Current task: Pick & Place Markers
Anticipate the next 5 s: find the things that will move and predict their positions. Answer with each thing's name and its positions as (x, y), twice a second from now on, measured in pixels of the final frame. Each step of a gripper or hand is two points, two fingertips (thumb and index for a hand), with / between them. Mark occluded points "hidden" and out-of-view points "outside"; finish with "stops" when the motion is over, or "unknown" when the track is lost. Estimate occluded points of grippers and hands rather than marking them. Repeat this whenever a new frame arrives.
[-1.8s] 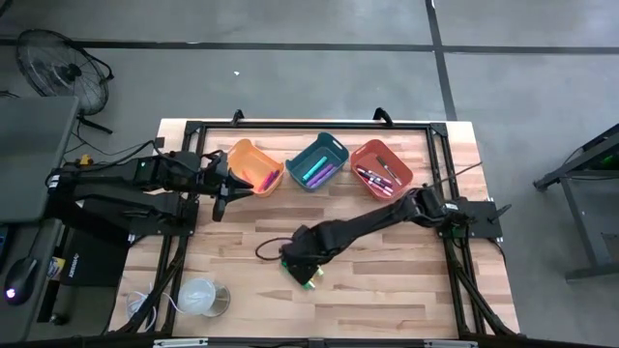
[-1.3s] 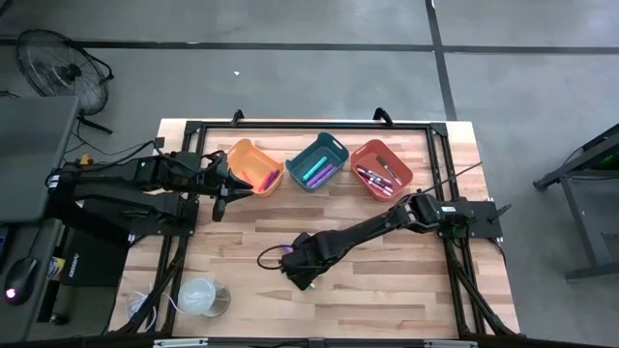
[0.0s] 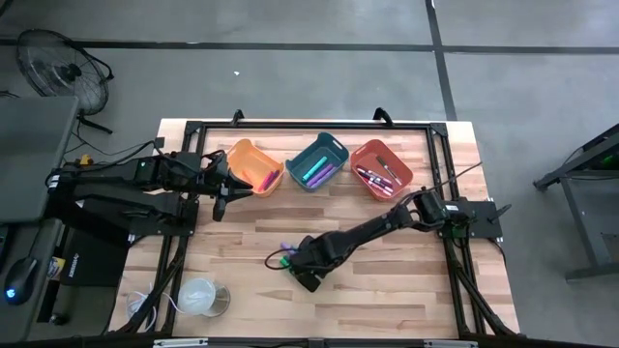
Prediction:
robot's left gripper: (253, 187)/(253, 192) (253, 187)/(253, 192) (255, 184)/(256, 189) (281, 180)/(281, 185) (296, 175)/(297, 180) (279, 162)/(280, 167) (250, 157)/(249, 161) (246, 159)/(245, 163) (246, 160)/(246, 164) (244, 173)/(243, 178) (238, 189)/(236, 194)
robot's right gripper: (326, 267)/(328, 264) (330, 258)/(332, 255) (336, 215)/(339, 213) (316, 179)/(319, 175) (326, 160)/(329, 157) (331, 146)/(332, 142) (329, 156)/(327, 154) (329, 156)/(326, 151) (329, 157)/(326, 150) (322, 179)/(324, 172) (301, 220)/(303, 212)

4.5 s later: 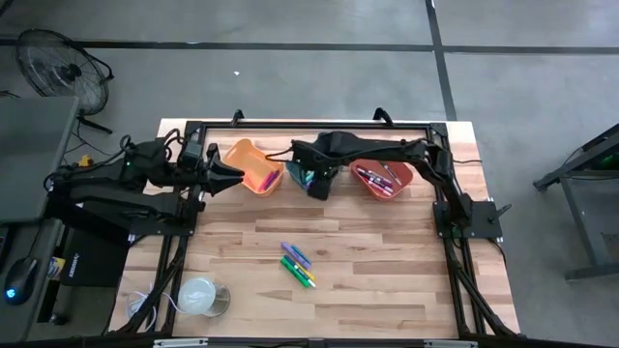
blue marker: (301, 254) (301, 254) hidden hidden hidden hidden hidden hidden hidden hidden (326, 175)
robot's left gripper: (244, 173)/(243, 178) (238, 189)/(236, 194) (236, 198)/(233, 203) (236, 201)/(234, 205) (236, 201)/(234, 206) (236, 202)/(233, 207) (236, 202)/(233, 207) (236, 201)/(234, 206) (237, 198)/(235, 203) (242, 191)/(241, 196) (263, 185)/(262, 190)
robot's right gripper: (322, 179)/(324, 172) (301, 220)/(303, 212) (302, 243)/(306, 236) (302, 256)/(305, 249) (302, 256)/(304, 248) (302, 257)/(304, 249) (308, 256)/(311, 249) (312, 251)/(312, 249) (313, 245)/(314, 243) (313, 224)/(314, 222) (300, 191)/(301, 189)

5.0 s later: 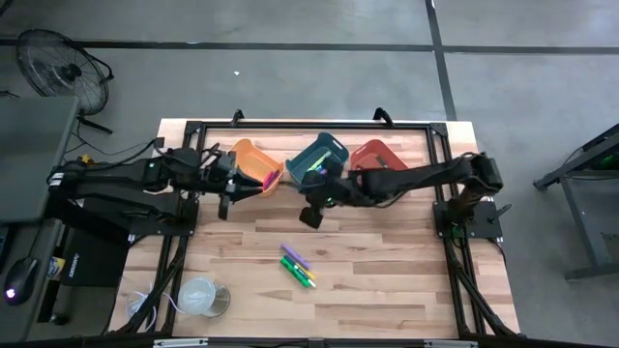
blue marker: (326, 175) (317, 164) (309, 166) (309, 163) (299, 163) (296, 164) (294, 164) (294, 164) (291, 158) (287, 151) (273, 150)
robot's left gripper: (263, 185)/(262, 190) (293, 178)/(293, 183) (301, 164)/(302, 172) (299, 157)/(301, 171) (299, 156)/(301, 170) (299, 156)/(301, 170) (299, 156)/(301, 167) (299, 161)/(300, 163) (299, 161)/(300, 163) (296, 154)/(297, 156) (276, 141)/(277, 142)
robot's right gripper: (300, 191)/(301, 189) (307, 174)/(308, 172) (313, 169)/(314, 168) (313, 166)/(313, 164) (302, 166)/(302, 164) (298, 166)/(298, 164) (297, 166)/(298, 165) (297, 167)/(298, 166) (297, 170)/(298, 163) (308, 167)/(314, 154) (339, 166)/(347, 155)

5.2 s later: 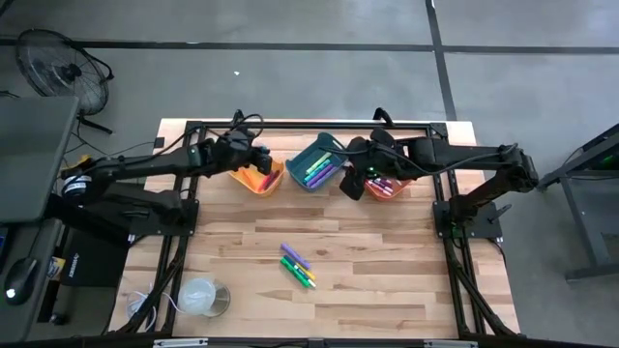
blue marker: (264, 151) hidden hidden hidden hidden hidden hidden (269, 181) stops
robot's left gripper: (268, 148)/(270, 149) (265, 168)/(267, 169) (264, 172)/(267, 174) (265, 173)/(269, 175) (284, 162)/(286, 166) (272, 174)/(273, 179) (255, 191)/(255, 197) (240, 192)/(239, 198) stops
robot's right gripper: (342, 167)/(350, 155) (343, 165)/(351, 154) (343, 166)/(351, 154) (343, 167)/(350, 155) (327, 183)/(333, 171) (300, 215)/(305, 202) (275, 236)/(278, 225) (281, 246)/(286, 236) (287, 252)/(292, 243) (290, 254)/(295, 245) (298, 260)/(303, 251)

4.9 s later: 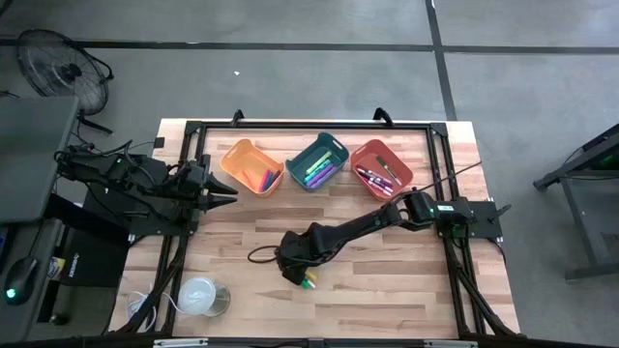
purple highlighter: hidden hidden hidden hidden hidden hidden (320, 142) hidden hidden (318, 160) (317, 161)
human hand: outside outside outside outside outside outside outside (379, 342)/(370, 346) (376, 344)/(356, 345) (378, 345)/(351, 343) outside
robot's left gripper: (238, 193)/(237, 199) (238, 193)/(237, 199) (238, 194)/(237, 200) (239, 195)/(238, 201) (239, 186)/(240, 191) (238, 177)/(240, 182) (244, 176)/(246, 180) (253, 185)/(255, 189) (261, 195)/(263, 200) (262, 199)/(264, 204) (262, 204)/(264, 209)
robot's right gripper: (297, 260)/(303, 251) (305, 259)/(308, 253) (304, 249)/(305, 246) (305, 218)/(306, 215) (321, 172)/(322, 168) (327, 150)/(326, 147) (321, 146)/(320, 143) (324, 159)/(323, 156) (329, 160)/(327, 156) (332, 159)/(329, 154) (336, 152)/(333, 142)

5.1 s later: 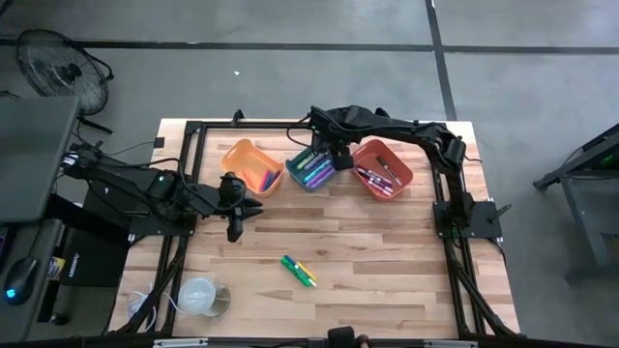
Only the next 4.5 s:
robot's right gripper: (336, 150)/(334, 140) (338, 157)/(341, 148) (354, 165)/(357, 156) (342, 191)/(346, 182) (321, 229)/(326, 220) (314, 267)/(318, 256) (306, 276)/(310, 266) (303, 271)/(308, 263) stops

